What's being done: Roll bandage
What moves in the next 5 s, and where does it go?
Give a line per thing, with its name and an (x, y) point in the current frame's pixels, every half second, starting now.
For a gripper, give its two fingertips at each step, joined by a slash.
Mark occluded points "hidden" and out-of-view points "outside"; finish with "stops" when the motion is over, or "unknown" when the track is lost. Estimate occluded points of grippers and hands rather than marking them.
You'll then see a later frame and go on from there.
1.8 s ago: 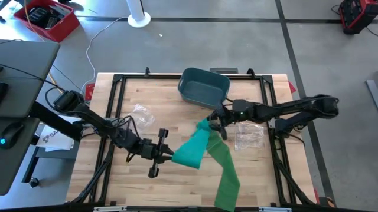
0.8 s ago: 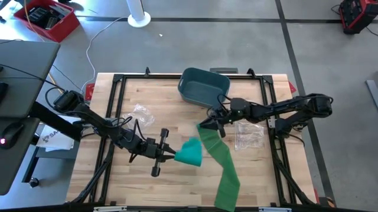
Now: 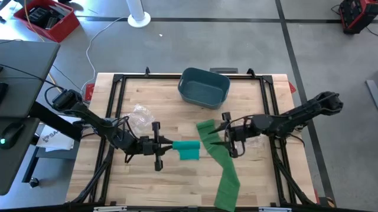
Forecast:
teal elastic bandage: (188, 148) (191, 136) (192, 135) (192, 137) (191, 137) (192, 136) (192, 135) (193, 134) (196, 132) (198, 134) (200, 137)
robot's left gripper: (180, 144)/(180, 144) (182, 132)/(182, 132) (183, 132)/(183, 132) (184, 133)/(184, 133) (184, 133)/(184, 133) (185, 133)/(185, 133) (186, 132)/(186, 132) (186, 134)/(186, 134) (174, 124)/(176, 128) (182, 137)/(183, 142) (191, 136)/(194, 144)
robot's right gripper: (210, 144)/(208, 135) (208, 144)/(206, 135) (207, 141)/(205, 131) (203, 142)/(203, 132) (204, 144)/(202, 134) (204, 146)/(202, 137) (202, 139)/(201, 131) (199, 136)/(198, 135) (203, 132)/(203, 132) (212, 138)/(212, 138) (211, 131)/(211, 131)

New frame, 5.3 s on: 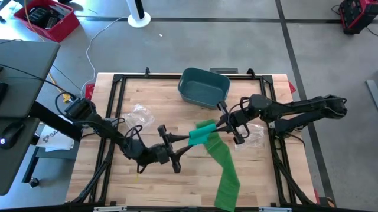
robot's left gripper: (190, 136)/(193, 144) (195, 127)/(197, 133) (194, 131)/(194, 131) (192, 131)/(192, 132) (193, 132)/(193, 132) (191, 133)/(191, 134) (189, 134)/(189, 134) (189, 128)/(189, 129) (188, 124)/(188, 125) (190, 135)/(190, 135) (190, 133)/(190, 133)
robot's right gripper: (211, 131)/(211, 131) (209, 128)/(209, 128) (210, 130)/(208, 126) (204, 132)/(202, 123) (199, 127)/(199, 125) (194, 134)/(194, 134) (198, 137)/(198, 137) (200, 144)/(200, 144) (199, 139)/(199, 139) (197, 133)/(197, 125) (194, 141)/(192, 132)

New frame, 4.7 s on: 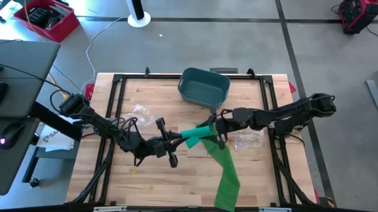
teal elastic bandage: (195, 135) (196, 134) (192, 120) (198, 119) (202, 118) (202, 119) (199, 124) (196, 121) (193, 118) (197, 118) (200, 118)
robot's left gripper: (190, 135)/(190, 136) (189, 128)/(189, 129) (176, 101)/(176, 101) (176, 108)/(176, 108) (187, 122)/(187, 122) (200, 142)/(200, 142) (198, 142)/(198, 142) (181, 121)/(181, 121) (175, 103)/(175, 103) (183, 108)/(183, 108) (190, 117)/(190, 117)
robot's right gripper: (198, 138)/(196, 129) (193, 138)/(192, 135) (198, 144)/(198, 144) (223, 133)/(223, 133) (210, 117)/(210, 117) (194, 94)/(194, 94) (190, 102)/(190, 102) (202, 126)/(202, 126) (205, 143)/(205, 143) (208, 134)/(208, 134) (201, 112)/(201, 112)

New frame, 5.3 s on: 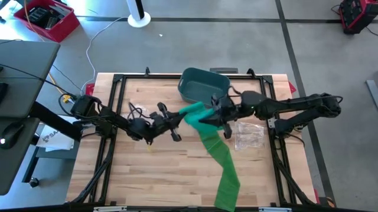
teal elastic bandage: (198, 116) (198, 120) (197, 114) (193, 113) (190, 112) (194, 114) (201, 115) (204, 113) (202, 114) stops
robot's left gripper: (186, 111)/(186, 111) (184, 107)/(185, 107) (184, 101)/(184, 101) (176, 100)/(176, 100) (173, 90)/(173, 90) (175, 94)/(175, 95) (182, 109)/(182, 109) (193, 122)/(193, 122) (188, 117)/(188, 117) (179, 115)/(179, 115) (185, 129)/(185, 129)
robot's right gripper: (199, 121)/(199, 121) (203, 136)/(203, 136) (200, 135)/(200, 135) (199, 139)/(199, 139) (206, 153)/(206, 153) (215, 149)/(215, 149) (209, 122)/(209, 122) (206, 104)/(206, 104) (204, 110)/(204, 110) (208, 119)/(208, 119) (207, 104)/(207, 104)

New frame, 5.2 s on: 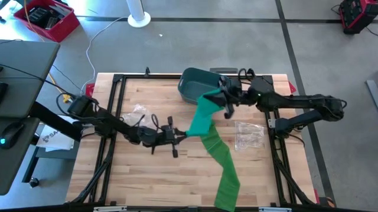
teal elastic bandage: (203, 116) (201, 125) (200, 131) (200, 133) (200, 133) (202, 135) (200, 140) (197, 146) (183, 142) (176, 138) (176, 134)
robot's left gripper: (192, 135)/(192, 135) (196, 144)/(196, 144) (196, 146)/(196, 146) (196, 146)/(196, 146) (196, 145)/(196, 146) (196, 145)/(196, 145) (196, 145)/(196, 145) (195, 145)/(195, 145) (182, 143)/(182, 143) (180, 131)/(180, 131) (173, 129)/(173, 129)
robot's right gripper: (203, 94)/(203, 94) (193, 104)/(193, 104) (193, 115)/(194, 109) (201, 128)/(198, 122) (204, 132)/(200, 127) (212, 132)/(208, 127) (223, 129)/(222, 123) (218, 129)/(216, 121) (216, 136)/(213, 128) (203, 132)/(202, 122) (203, 143)/(200, 130)

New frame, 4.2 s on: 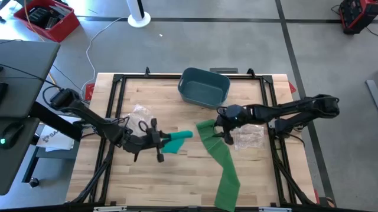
teal elastic bandage: (176, 140) (176, 136) (177, 132) (182, 129) (185, 128) (185, 126) (189, 136) (192, 143) (192, 141) (193, 140) (197, 138)
robot's left gripper: (177, 136)/(177, 136) (179, 133)/(179, 133) (173, 128)/(173, 129) (179, 129)/(179, 129) (183, 128)/(183, 128) (182, 123)/(182, 127) (176, 122)/(177, 127) (175, 132)/(176, 138) (183, 136)/(183, 145) (188, 128)/(189, 132) (193, 127)/(193, 127)
robot's right gripper: (212, 137)/(210, 128) (203, 138)/(201, 127) (202, 144)/(199, 131) (198, 142)/(196, 129) (195, 131)/(194, 123) (194, 126)/(194, 125) (201, 134)/(201, 134) (203, 135)/(203, 135) (203, 135)/(203, 135) (204, 135)/(204, 135) (207, 142)/(207, 142)

